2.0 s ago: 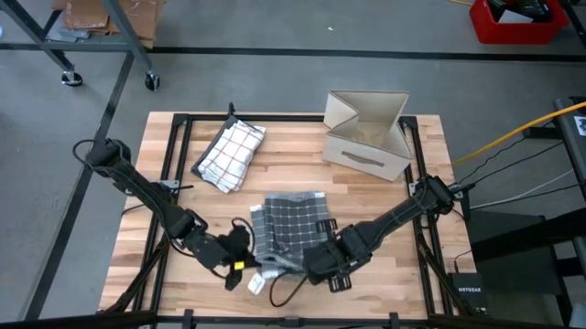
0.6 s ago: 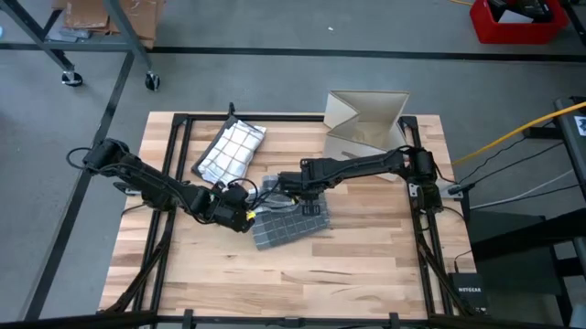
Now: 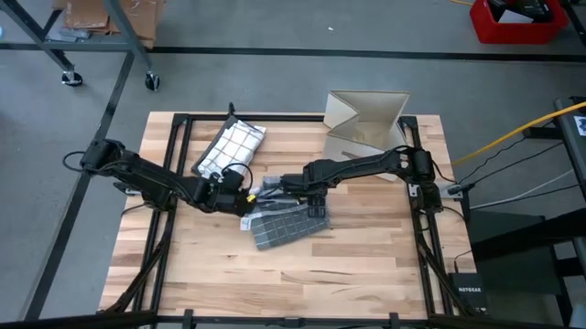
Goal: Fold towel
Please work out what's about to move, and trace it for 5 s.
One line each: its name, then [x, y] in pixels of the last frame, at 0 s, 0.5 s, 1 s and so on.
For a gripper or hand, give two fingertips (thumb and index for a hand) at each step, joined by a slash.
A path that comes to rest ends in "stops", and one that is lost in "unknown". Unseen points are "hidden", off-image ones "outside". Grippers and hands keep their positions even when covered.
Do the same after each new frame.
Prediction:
robot's left gripper: [242, 184]/[249, 188] [252, 210]/[254, 214] [252, 213]/[254, 216] [253, 192]/[255, 194] [250, 181]/[255, 186] [255, 185]/[260, 192] [259, 196]/[262, 204] [252, 226]/[252, 235] [255, 233]/[255, 242] [266, 243]/[266, 252] [268, 245]/[269, 254]
robot's right gripper: [315, 198]/[315, 189] [311, 207]/[311, 199] [299, 197]/[300, 190] [295, 177]/[297, 170] [304, 169]/[306, 162] [317, 177]/[318, 170] [327, 194]/[326, 187] [332, 206]/[331, 197] [346, 203]/[350, 196] [332, 217]/[337, 211] [326, 240]/[327, 232]

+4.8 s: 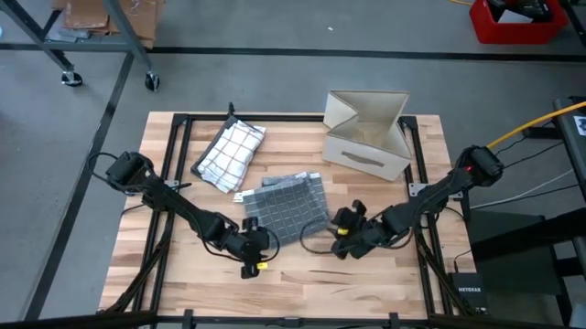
gray checkered towel: [287, 210] [287, 210] [287, 210] [288, 214] [290, 217] [291, 220] [291, 247] [292, 246] [293, 231] [293, 255] [292, 263]
robot's left gripper: [268, 247]/[268, 256] [267, 243]/[267, 252] [267, 241]/[268, 250] [266, 244]/[266, 252] [265, 243]/[266, 252] [265, 252]/[265, 253] [256, 292]/[256, 292] [258, 271]/[258, 271] [263, 249]/[263, 249] [251, 288]/[251, 288] [257, 263]/[257, 263]
robot's right gripper: [328, 228]/[332, 222] [324, 238]/[324, 230] [323, 227]/[323, 219] [326, 229]/[324, 222] [324, 236]/[323, 229] [326, 247]/[326, 246] [329, 279]/[328, 278] [332, 268]/[332, 267] [333, 242]/[333, 241] [334, 277]/[334, 277] [332, 267]/[332, 266]

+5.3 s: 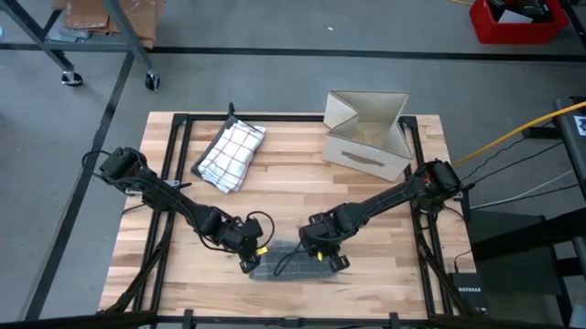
passerby's hand: outside outside outside outside outside outside outside outside outside [299, 40]/[287, 48] [377, 43]/[365, 48]
robot's left gripper: [255, 251]/[256, 251] [252, 236]/[256, 244] [252, 222]/[256, 228] [253, 205]/[256, 210] [233, 175]/[235, 182] [231, 175]/[233, 181] [231, 175]/[233, 181] [231, 175]/[233, 181] [231, 175]/[233, 181] [232, 191]/[234, 196] [243, 218]/[246, 222]
robot's right gripper: [325, 255]/[325, 254] [319, 239]/[317, 230] [327, 221]/[325, 208] [314, 220]/[313, 207] [336, 185]/[339, 171] [335, 187]/[340, 175] [319, 205]/[324, 195] [330, 205]/[332, 193] [338, 226]/[341, 216] [331, 238]/[338, 232] [334, 254]/[343, 251]

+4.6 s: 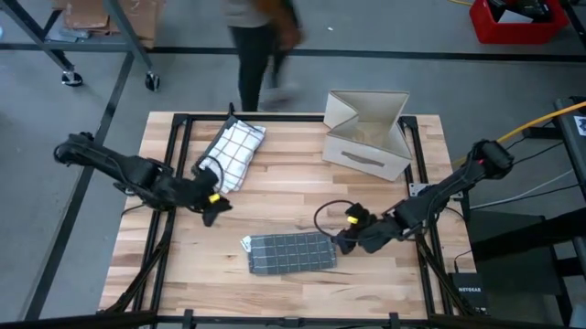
gray checkered towel: [292, 253] [292, 253] [291, 254] [287, 252] [282, 243] [278, 235] [277, 232] [277, 232] [275, 222] [272, 206] [270, 192]
passerby's hand: [299, 40]/[287, 48] [397, 44]/[385, 48] [455, 47]/[443, 48] outside outside outside outside outside outside outside outside
robot's left gripper: [231, 201]/[233, 205] [249, 221]/[252, 226] [258, 232]/[261, 237] [253, 246]/[256, 251] [252, 241]/[255, 246] [247, 212]/[252, 215] [251, 215]/[253, 217] [259, 236]/[259, 236] [264, 244]/[264, 244] [262, 225]/[262, 225] [259, 201]/[259, 201]
robot's right gripper: [331, 240]/[338, 235] [334, 258]/[343, 255] [330, 265]/[339, 261] [320, 245]/[329, 242] [301, 213]/[310, 211] [300, 185]/[309, 185] [288, 192]/[295, 189] [294, 225]/[301, 221] [301, 217]/[303, 216] [292, 205]/[292, 205] [287, 176]/[287, 176]

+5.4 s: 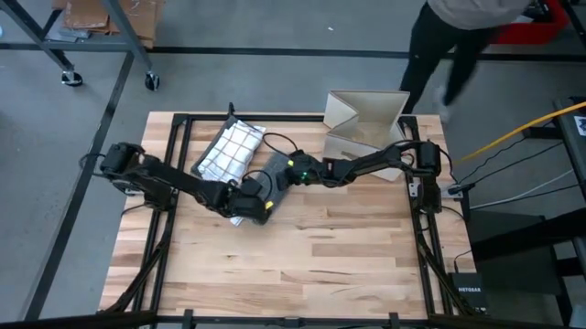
gray checkered towel: [268, 189] [268, 188] [268, 188] [268, 188] [268, 188] [268, 188] [269, 188] [269, 188] [267, 187] [263, 182] [247, 163]
robot's left gripper: [260, 197]/[261, 197] [260, 198]/[261, 199] [257, 185]/[263, 191] [249, 187]/[255, 193] [240, 181]/[247, 187] [248, 180]/[255, 186] [248, 183]/[254, 189] [254, 190]/[259, 196] [256, 192]/[257, 193] [253, 185]/[253, 185] [241, 166]/[241, 166]
robot's right gripper: [278, 174]/[279, 174] [266, 174]/[267, 174] [289, 175]/[290, 175] [286, 188]/[290, 186] [289, 190]/[297, 188] [289, 188]/[298, 189] [285, 183]/[294, 185] [282, 179]/[290, 181] [281, 181]/[283, 182] [266, 175]/[267, 175] [254, 154]/[254, 154]

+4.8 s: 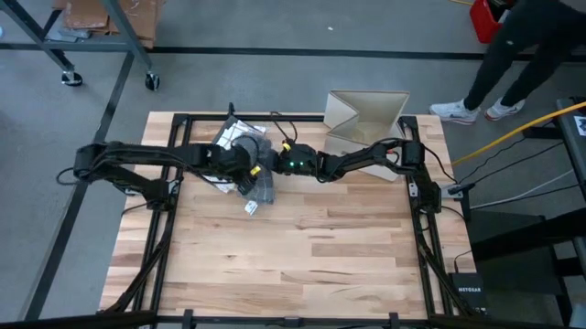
gray checkered towel: [255, 169] [231, 151] [219, 147] [223, 152] [227, 151] [229, 151] [229, 151] [229, 151] [229, 151] [227, 155] [223, 162]
robot's left gripper: [247, 173]/[247, 173] [223, 157]/[223, 157] [203, 145]/[203, 145] [204, 151]/[204, 151] [218, 150]/[218, 150] [216, 149]/[219, 153] [215, 140]/[218, 143] [220, 151]/[221, 152] [228, 163]/[228, 163] [222, 176]/[222, 176] [220, 188]/[220, 188]
robot's right gripper: [258, 162]/[258, 163] [238, 138]/[238, 138] [226, 140]/[226, 140] [236, 144]/[236, 144] [248, 139]/[251, 140] [253, 144]/[260, 144] [257, 134]/[261, 134] [242, 136]/[242, 136] [240, 147]/[241, 147] [246, 146]/[246, 147] [250, 141]/[250, 141]

